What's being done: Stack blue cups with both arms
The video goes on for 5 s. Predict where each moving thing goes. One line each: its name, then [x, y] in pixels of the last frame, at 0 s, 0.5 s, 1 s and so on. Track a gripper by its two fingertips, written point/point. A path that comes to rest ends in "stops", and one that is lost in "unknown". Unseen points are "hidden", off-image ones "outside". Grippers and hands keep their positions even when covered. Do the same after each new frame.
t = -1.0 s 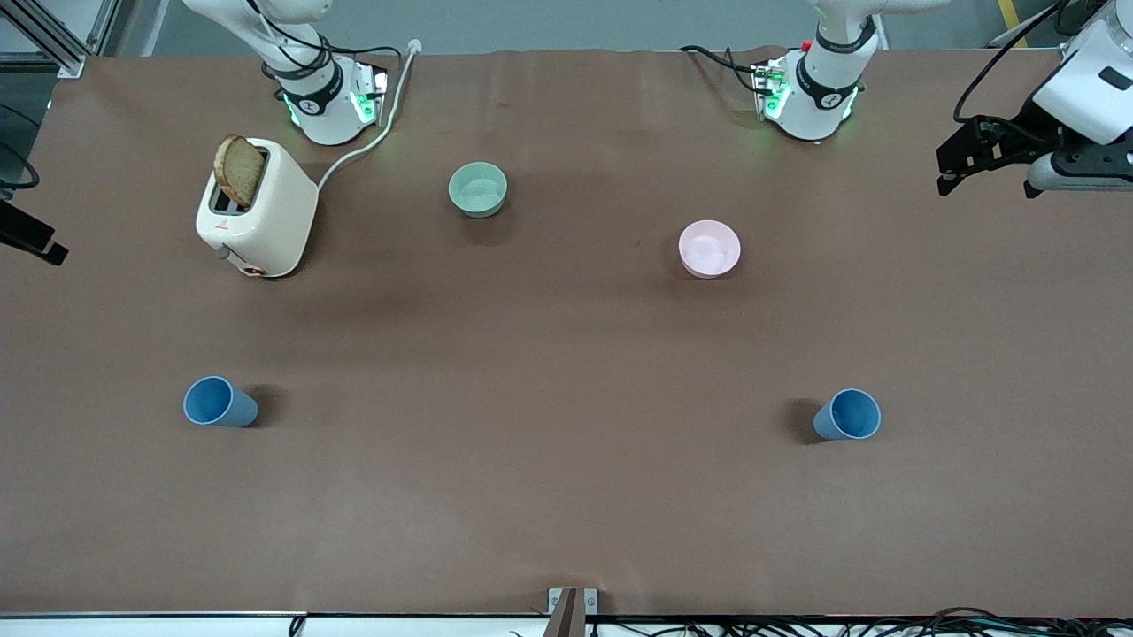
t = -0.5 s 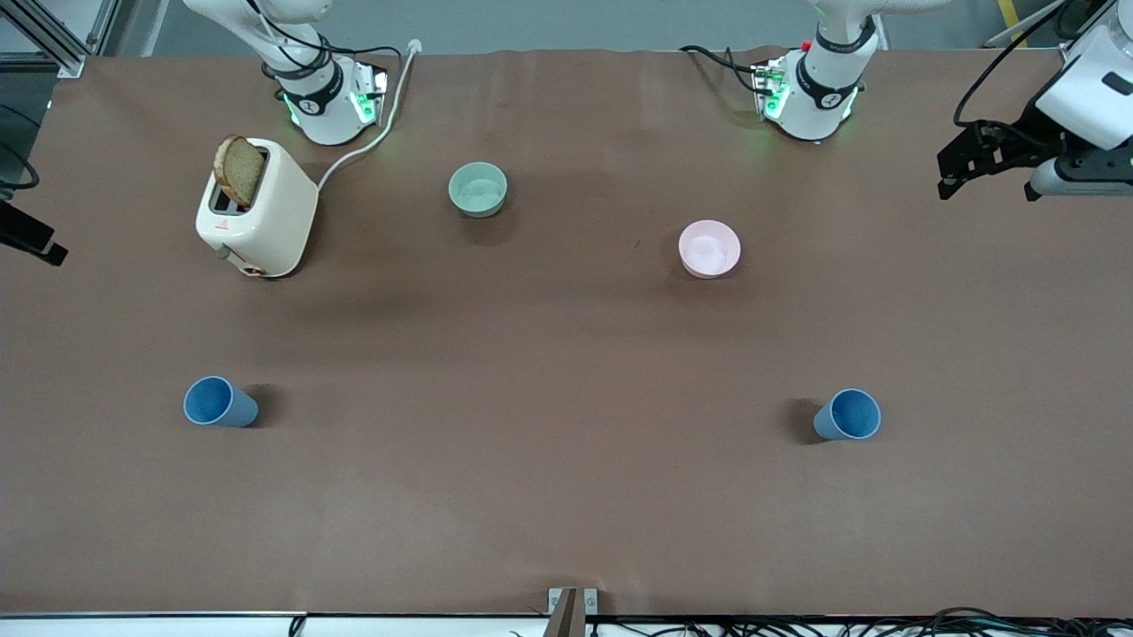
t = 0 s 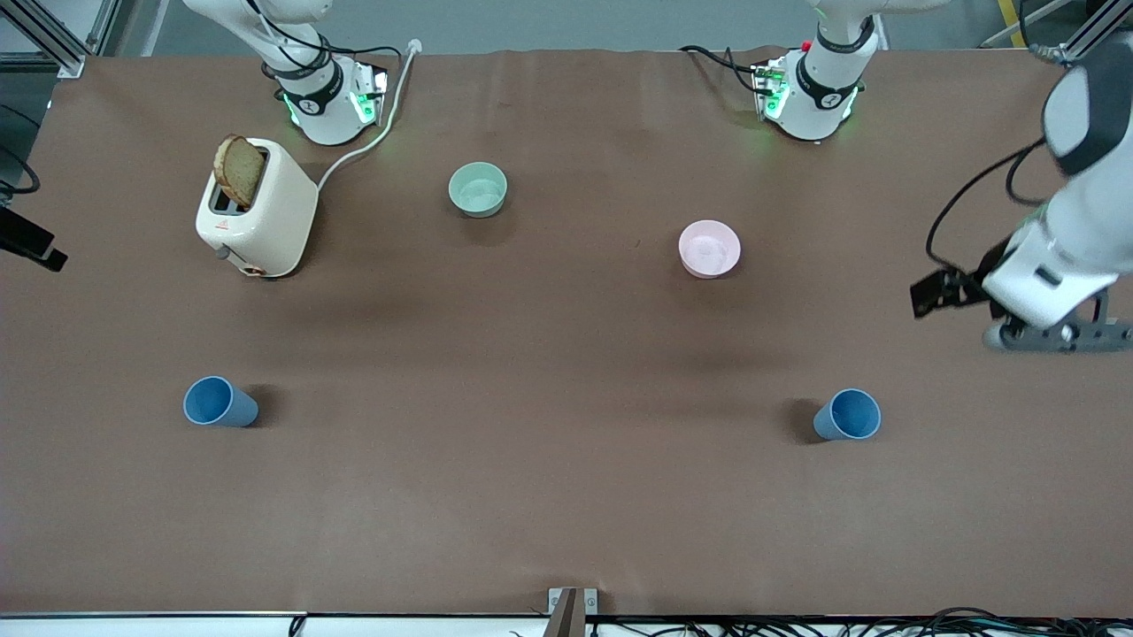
blue cup: [220, 402] [220, 402] [220, 402] [220, 402] [221, 402] [206, 413] [196, 420] [275, 422] [376, 404] [485, 354] [543, 325]
blue cup: [848, 416] [848, 416] [848, 416] [845, 416] [841, 416] [790, 416] [668, 385] [601, 358] [570, 346] stops
robot's left gripper: [918, 312]/[989, 313] [882, 391]/[942, 392] [849, 408]/[903, 409] [838, 412]/[889, 413] [841, 415]/[867, 416] [804, 423]/[807, 423] [673, 380]/[675, 380] [590, 338]/[592, 338] [579, 352]/[598, 349] [693, 376]/[751, 360] [850, 312]/[924, 306]
robot's right gripper: outside/[61, 265] [87, 364]/[147, 370] [157, 402]/[207, 404] [168, 400]/[214, 401] [193, 404]/[201, 404] [177, 412]/[180, 412] [156, 421]/[159, 421] [216, 425]/[219, 426] [356, 400]/[358, 401] [477, 345]/[480, 345] [529, 310]/[531, 310]

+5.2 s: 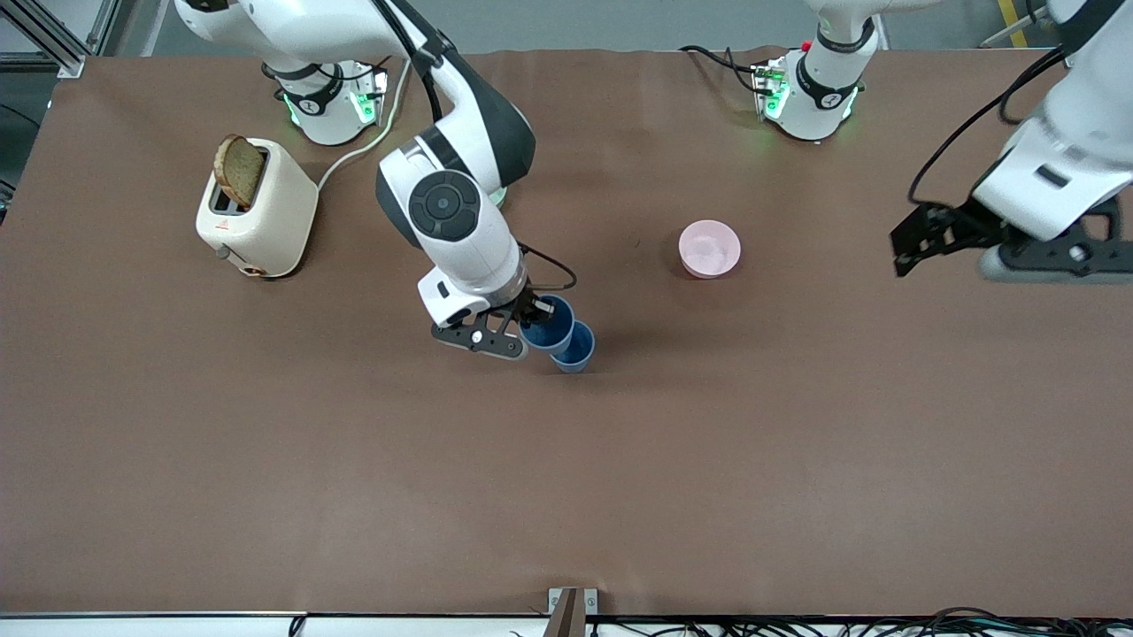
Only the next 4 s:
blue cup: [547, 326] [554, 330] [560, 334] [567, 339] stops
robot's left gripper: [901, 270]/[980, 272] [927, 209]/[1006, 214] [930, 202]/[1009, 206] [918, 203]/[994, 205] stops
robot's right gripper: [525, 320]/[528, 320] [533, 327]/[536, 328] [536, 329]/[539, 330] [540, 332]/[547, 334] [485, 344]/[529, 356] [213, 312]/[271, 334] [73, 256]/[131, 274] outside/[14, 227] outside/[35, 225]

